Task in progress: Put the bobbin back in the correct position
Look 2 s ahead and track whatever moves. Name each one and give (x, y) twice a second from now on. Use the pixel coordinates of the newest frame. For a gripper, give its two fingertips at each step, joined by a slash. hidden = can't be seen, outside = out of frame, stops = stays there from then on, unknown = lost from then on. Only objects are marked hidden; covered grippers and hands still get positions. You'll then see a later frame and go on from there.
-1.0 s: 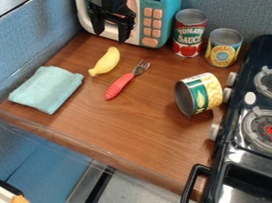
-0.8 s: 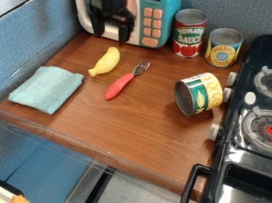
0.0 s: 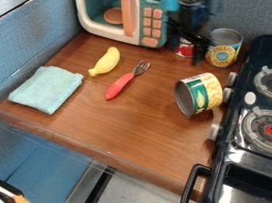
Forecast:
green and yellow corn can: (199, 94) (199, 94) (199, 94) (200, 94) (183, 100)
black robot gripper: (172, 51)/(195, 65) (190, 53)/(212, 70) (195, 58)/(217, 74) (200, 64)/(222, 79) (191, 81)/(211, 97)

